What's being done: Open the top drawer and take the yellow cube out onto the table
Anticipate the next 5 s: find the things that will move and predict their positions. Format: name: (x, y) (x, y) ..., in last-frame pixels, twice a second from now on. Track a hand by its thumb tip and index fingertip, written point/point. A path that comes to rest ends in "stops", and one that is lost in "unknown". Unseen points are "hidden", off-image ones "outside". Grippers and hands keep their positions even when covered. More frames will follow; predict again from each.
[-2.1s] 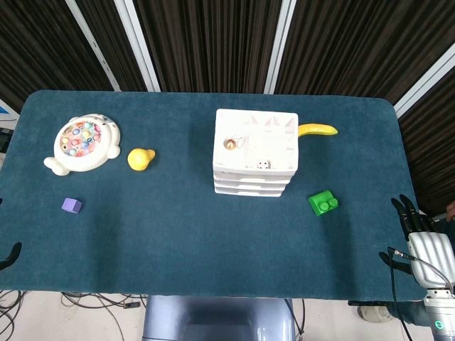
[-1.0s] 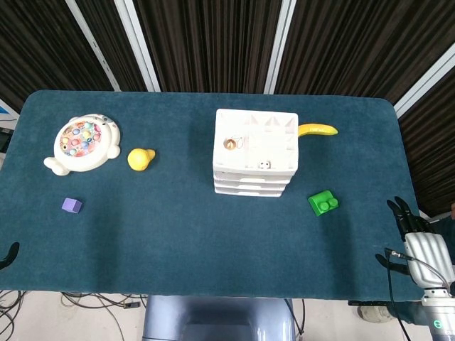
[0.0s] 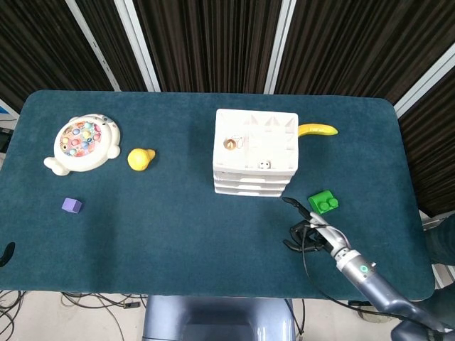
right robot hand: (283, 241)/(282, 198) (256, 228)/(259, 189) (245, 220)/(252, 182) (242, 218)/(249, 181) (241, 216)/(249, 179) (237, 215)/(243, 179) (234, 214)/(240, 178) (231, 212)/(238, 177) (230, 212)/(237, 177) (230, 214)/(236, 178) (229, 216)/(235, 181)

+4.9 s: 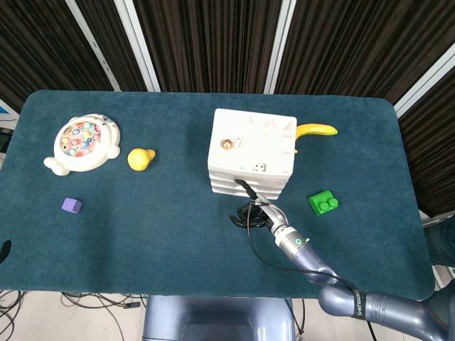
clear plastic top drawer: (250, 157) (249, 159) (248, 165) (248, 168) stops
right robot hand: (230, 216)/(235, 180) (229, 218)/(234, 182) (228, 224)/(232, 188) (230, 227)/(232, 191) (234, 230)/(236, 193) (239, 237)/(241, 199) (245, 238)/(246, 198) (251, 222)/(252, 182) (247, 223)/(242, 189) (245, 221)/(241, 188) (245, 219)/(240, 189)

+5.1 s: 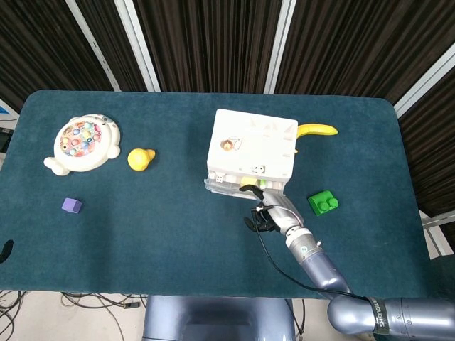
clear plastic top drawer: (247, 169) (246, 175) (246, 180) (245, 185) stops
yellow cube: (249, 183) (248, 187) (248, 191) (247, 195) (247, 198) stops
right robot hand: (245, 218)/(240, 190) (245, 219)/(239, 195) (247, 224)/(240, 201) (246, 229)/(239, 206) (247, 232)/(238, 209) (248, 232)/(240, 207) (251, 230)/(244, 201) (259, 223)/(248, 186) (255, 204)/(241, 179) (251, 209)/(233, 186) (249, 208)/(230, 186)

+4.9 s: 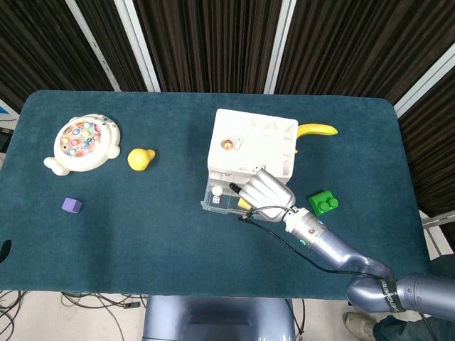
yellow cube: (246, 200) (246, 200) hidden hidden hidden hidden hidden hidden hidden (272, 177) (315, 186)
right robot hand: (249, 208)/(230, 185) (248, 209)/(228, 191) (246, 210)/(225, 194) (245, 209)/(223, 196) (245, 208)/(224, 195) (244, 208)/(227, 198) (244, 208)/(229, 197) (243, 207)/(231, 196) (243, 202)/(230, 189) (269, 187)/(259, 164) (313, 194)/(305, 170)

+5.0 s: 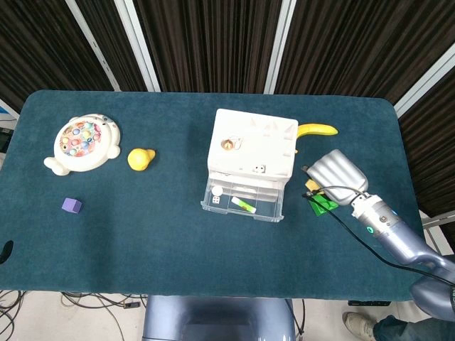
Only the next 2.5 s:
yellow cube: (315, 186) (332, 210) (329, 230) (317, 236) stops
right robot hand: (313, 194)/(305, 170) (328, 217)/(319, 194) (326, 235)/(316, 216) (314, 242)/(306, 224) (308, 241)/(303, 214) (343, 208)/(342, 178)

